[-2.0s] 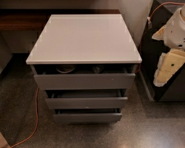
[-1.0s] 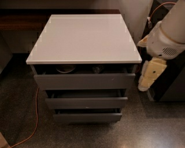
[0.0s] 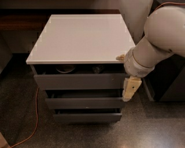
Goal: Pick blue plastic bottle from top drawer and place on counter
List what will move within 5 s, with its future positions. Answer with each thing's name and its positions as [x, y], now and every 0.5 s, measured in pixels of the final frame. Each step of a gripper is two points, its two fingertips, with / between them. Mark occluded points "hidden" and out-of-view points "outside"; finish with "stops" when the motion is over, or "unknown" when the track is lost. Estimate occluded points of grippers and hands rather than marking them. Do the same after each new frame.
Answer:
clear plastic bottle with blue label: [102, 64] [102, 64] [102, 64] [102, 64] [102, 64] [102, 64] [102, 64] [102, 64] [102, 64] [102, 65] [102, 68]
robot gripper: [116, 59]/[125, 100] [113, 61]/[124, 100] [111, 64]/[123, 102] [109, 68]/[122, 105] [105, 68]/[118, 103] [102, 68]/[114, 100] [101, 69]/[112, 99] [101, 70]/[110, 95] [101, 71]/[108, 92] [101, 74]/[104, 86] [102, 76]/[104, 85]

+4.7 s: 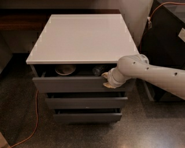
clear plastic bottle with blue label: [102, 67] [102, 68] [102, 70] [102, 73] [103, 75] [102, 76] [103, 77] [103, 77] [103, 77] [103, 80] [103, 82]
gray drawer: [85, 75] [84, 76] [84, 77] [85, 80] [84, 82] [84, 83] [84, 83] [84, 84] [84, 84] [84, 86] [84, 88]
white paper bowl: [66, 68] [65, 69] [65, 71] [65, 73] [64, 75] [64, 77] [64, 77] [64, 78] [64, 78] [63, 81] [63, 83]
green can: hidden hidden hidden [86, 62] [85, 62] [85, 63] [85, 64] [85, 65] [85, 65] [85, 67] [85, 68]
robot gripper: [102, 75]/[103, 84] [102, 77]/[104, 86] [103, 78]/[104, 88] [104, 81]/[105, 91] [104, 84]/[105, 94] [104, 85]/[105, 95] [104, 86]/[105, 96] [104, 87]/[105, 98] [104, 87]/[105, 98] [105, 91]/[107, 101] [106, 93]/[107, 104]

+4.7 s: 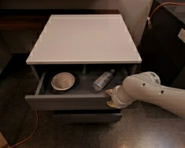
clear plastic bottle with blue label: [103, 81] [103, 82] [103, 84] [103, 85] [104, 86] [104, 87] stops
gray drawer: [84, 87] [84, 88] [84, 90] [84, 91] [84, 91] [84, 92] stops
white paper bowl: [63, 82] [63, 83] [62, 85] [62, 86] [62, 87] [62, 87] stops
green can: [85, 67] [85, 69] [85, 70] [85, 71] [85, 72] stops
robot gripper: [106, 92]/[107, 103] [107, 94]/[108, 105] [108, 96]/[108, 108] [108, 97]/[109, 110] [109, 99]/[110, 111] [109, 100]/[111, 114] [110, 99]/[114, 121] [111, 93]/[118, 126] [108, 79]/[120, 120] [101, 73]/[121, 108] [95, 73]/[121, 102]

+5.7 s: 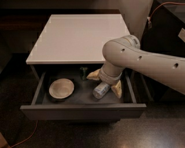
clear plastic bottle with blue label: [104, 87] [104, 87] [104, 87] [104, 87] [104, 87] [104, 87] [103, 88] [103, 87] [103, 88] [101, 88] [99, 87]
robot gripper: [87, 77]/[119, 97] [87, 78]/[120, 97] [89, 79]/[121, 97] [89, 81]/[119, 96] [90, 82]/[119, 96] [93, 85]/[114, 94] [96, 88]/[109, 93] [96, 87]/[109, 93] [95, 87]/[110, 94] [92, 87]/[108, 95] [89, 86]/[106, 94]

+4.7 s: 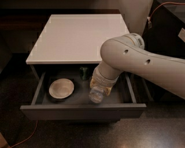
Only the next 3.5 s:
clear plastic bottle with blue label: [101, 88] [98, 87] [96, 80] [95, 70] [96, 61] [96, 52] [97, 43] [95, 42]
robot gripper: [91, 86]/[108, 95] [88, 85]/[106, 94] [86, 79]/[104, 87] [85, 69]/[103, 77] [86, 61]/[103, 68] [88, 52]/[103, 59] [89, 44]/[103, 50] [88, 43]/[101, 49]

